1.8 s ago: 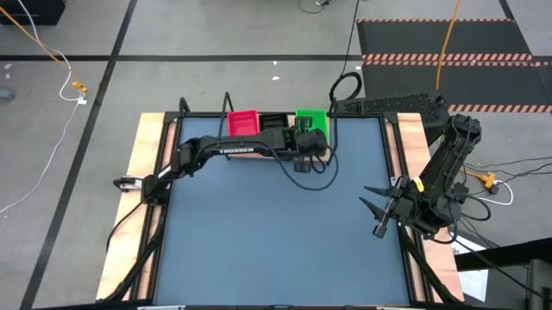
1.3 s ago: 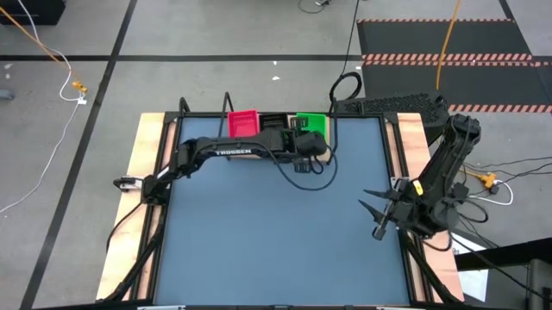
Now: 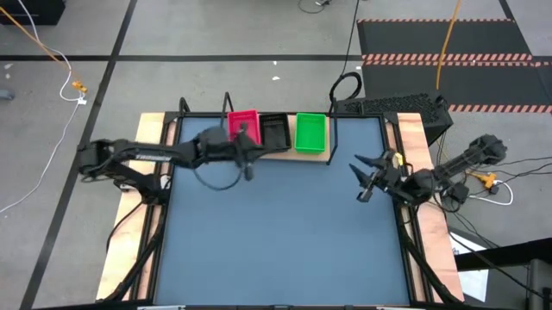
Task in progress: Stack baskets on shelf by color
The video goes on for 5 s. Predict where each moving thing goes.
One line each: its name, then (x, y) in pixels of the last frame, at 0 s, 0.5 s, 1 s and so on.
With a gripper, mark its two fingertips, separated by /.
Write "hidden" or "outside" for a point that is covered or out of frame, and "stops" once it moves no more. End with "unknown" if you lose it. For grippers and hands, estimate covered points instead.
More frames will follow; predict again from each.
robot's left gripper: (276, 149)/(276, 149) (228, 161)/(228, 161) (219, 171)/(219, 171) (217, 164)/(217, 165) (220, 168)/(220, 169) (220, 174)/(220, 175) (221, 176)/(221, 177) (221, 172)/(221, 173) (219, 178)/(219, 179) stops
robot's right gripper: (351, 164)/(356, 156) (345, 167)/(347, 162) (350, 179)/(350, 179) (344, 184)/(344, 184) (348, 174)/(348, 174) (348, 177)/(348, 177) (347, 181)/(347, 181) stops

